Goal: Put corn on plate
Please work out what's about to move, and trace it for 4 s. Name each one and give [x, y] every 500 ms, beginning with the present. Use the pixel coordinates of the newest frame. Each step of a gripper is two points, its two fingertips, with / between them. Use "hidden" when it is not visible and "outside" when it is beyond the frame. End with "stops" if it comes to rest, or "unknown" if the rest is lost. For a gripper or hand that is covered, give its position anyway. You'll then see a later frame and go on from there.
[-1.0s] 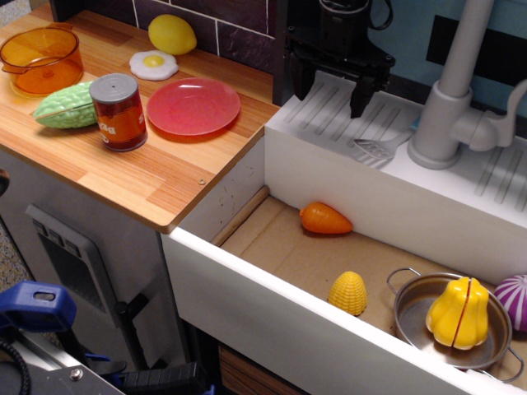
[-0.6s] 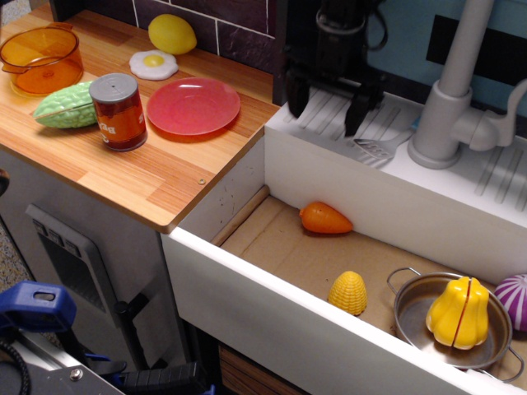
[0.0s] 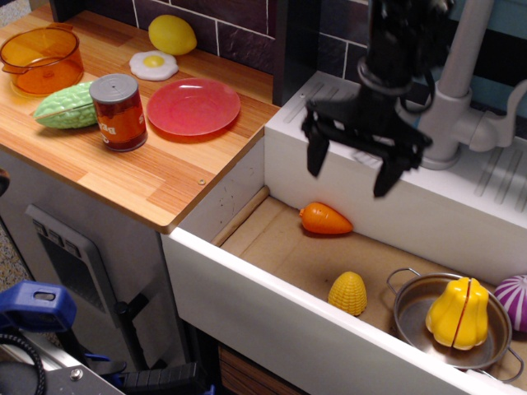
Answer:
yellow toy corn: [348, 294] [348, 294] [348, 294] [348, 294] [348, 294] [344, 294] [344, 295] [302, 186] [246, 98]
black robot gripper: [314, 174]/[378, 196] [326, 226]/[390, 245] [329, 258]/[391, 275] [325, 272]/[386, 289] [319, 279]/[377, 297] [314, 295]/[365, 312] [320, 303]/[362, 318] [276, 191]/[318, 210] [221, 102]/[262, 122]

